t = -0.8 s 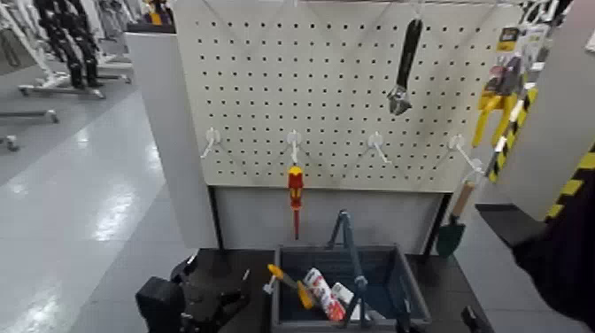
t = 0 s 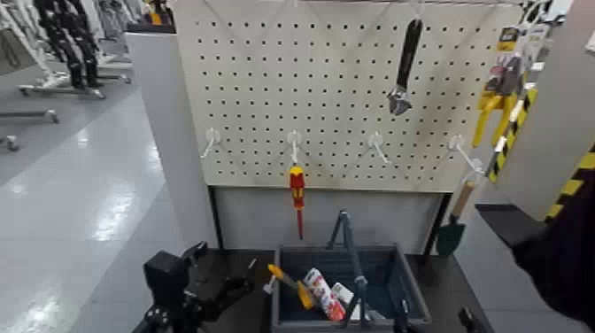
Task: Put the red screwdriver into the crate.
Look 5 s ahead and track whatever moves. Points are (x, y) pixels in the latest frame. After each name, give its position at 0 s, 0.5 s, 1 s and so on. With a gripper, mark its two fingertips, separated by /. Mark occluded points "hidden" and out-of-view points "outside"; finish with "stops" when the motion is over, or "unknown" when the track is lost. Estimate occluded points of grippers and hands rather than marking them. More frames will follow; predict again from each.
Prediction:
red and yellow screwdriver: (297, 201) (296, 201) (295, 201) (294, 201) (293, 201) (293, 201) (294, 199) (297, 196) (303, 200) (301, 222) (309, 251)
robot's left gripper: (207, 248)/(255, 265) (226, 227)/(268, 249) (247, 207)/(284, 231) (263, 193)/(296, 219) (278, 185)/(307, 211) (295, 183)/(311, 197) (301, 187)/(305, 190) (305, 184)/(309, 187) (313, 184)/(317, 187) (306, 208)/(310, 210) (316, 240)/(320, 242)
robot's right gripper: (401, 310)/(462, 314) (399, 309)/(460, 313) (397, 307)/(457, 311) (397, 305)/(457, 309) (396, 302)/(456, 306) (395, 302)/(454, 305) stops

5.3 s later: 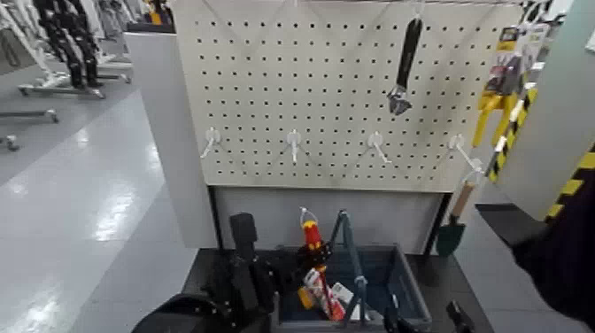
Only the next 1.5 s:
red and yellow screwdriver: (318, 261) (322, 278) (359, 294) (361, 299)
robot's left gripper: (324, 246)/(328, 247) (314, 249)/(333, 250) (292, 224)/(324, 228) (247, 211)/(289, 221)

